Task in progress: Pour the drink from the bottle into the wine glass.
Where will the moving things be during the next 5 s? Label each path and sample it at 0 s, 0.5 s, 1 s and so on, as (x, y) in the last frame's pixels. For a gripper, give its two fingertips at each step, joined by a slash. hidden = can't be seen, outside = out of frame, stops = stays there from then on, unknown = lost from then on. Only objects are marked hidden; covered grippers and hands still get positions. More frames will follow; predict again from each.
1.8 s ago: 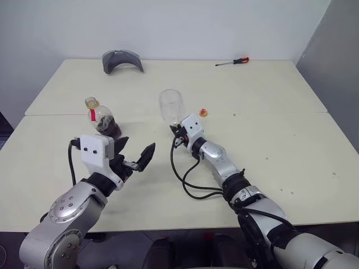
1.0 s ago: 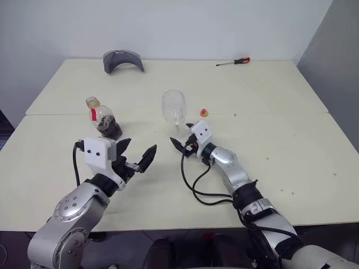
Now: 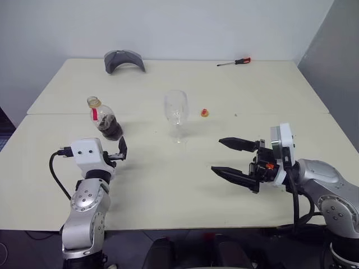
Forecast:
plastic cola bottle: (105, 119) (107, 119) (108, 118) (108, 118) (109, 118) (111, 116) (117, 110) (130, 96) (136, 88) (137, 86) (137, 84)
left gripper: (93, 140)/(123, 136) (89, 135)/(119, 132) (88, 129)/(117, 128) (89, 121)/(117, 122) (93, 115)/(118, 116) (98, 112)/(121, 112) (106, 104)/(128, 105) (123, 88)/(143, 92) (130, 80)/(150, 85) (131, 78)/(151, 83) (131, 76)/(151, 82)
right gripper: (211, 167)/(219, 141) (208, 160)/(217, 134) (207, 156)/(217, 132) (207, 154)/(218, 131) (205, 152)/(217, 128) (202, 150)/(214, 126) (202, 144)/(215, 120) (204, 130)/(219, 109) (206, 124)/(222, 104) (207, 123)/(224, 103) (209, 121)/(226, 101)

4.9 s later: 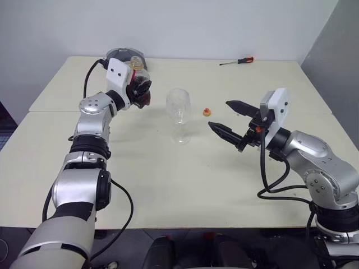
plastic cola bottle: (137, 84) (140, 84) (145, 82) (147, 77) (147, 75) (147, 75) (146, 74) (146, 72) (146, 71) (144, 69) (142, 66)
left gripper: (131, 76)/(151, 81) (136, 75)/(155, 83) (146, 71)/(162, 84) (151, 66)/(164, 82) (152, 64)/(162, 83) (153, 64)/(158, 85) (154, 64)/(155, 85) (156, 64)/(153, 85) (156, 63)/(152, 84) (155, 60)/(150, 81) (153, 58)/(147, 78)
right gripper: (208, 122)/(225, 102) (208, 115)/(226, 95) (206, 107)/(224, 86) (200, 104)/(218, 84) (197, 104)/(215, 83) stops

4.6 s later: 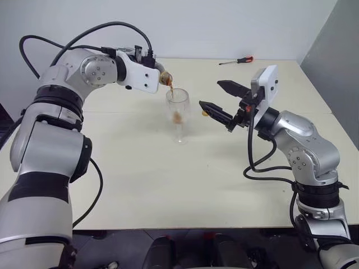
plastic cola bottle: (144, 68) (142, 66) (142, 65) (142, 64) (143, 62) (144, 61) stops
left gripper: (154, 59)/(149, 80) (153, 57)/(146, 78) (153, 57)/(146, 78) (153, 56)/(147, 77) (155, 54)/(147, 74) (156, 53)/(148, 73) stops

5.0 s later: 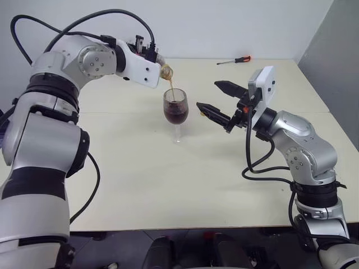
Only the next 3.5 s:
plastic cola bottle: (145, 58) (143, 57) (138, 49) (116, 61) (103, 105) (106, 119) stops
left gripper: (158, 50)/(149, 71) (151, 46)/(152, 67) (137, 37)/(151, 53) (107, 54)/(129, 57) (91, 100)/(111, 98) (91, 112)/(115, 110) (93, 111)/(120, 108) (91, 119)/(118, 118)
right gripper: (196, 103)/(214, 82) (196, 103)/(214, 83) (195, 110)/(211, 88) (192, 130)/(205, 104) (192, 138)/(205, 112) (191, 136)/(206, 111) (191, 134)/(205, 109) (190, 132)/(205, 108)

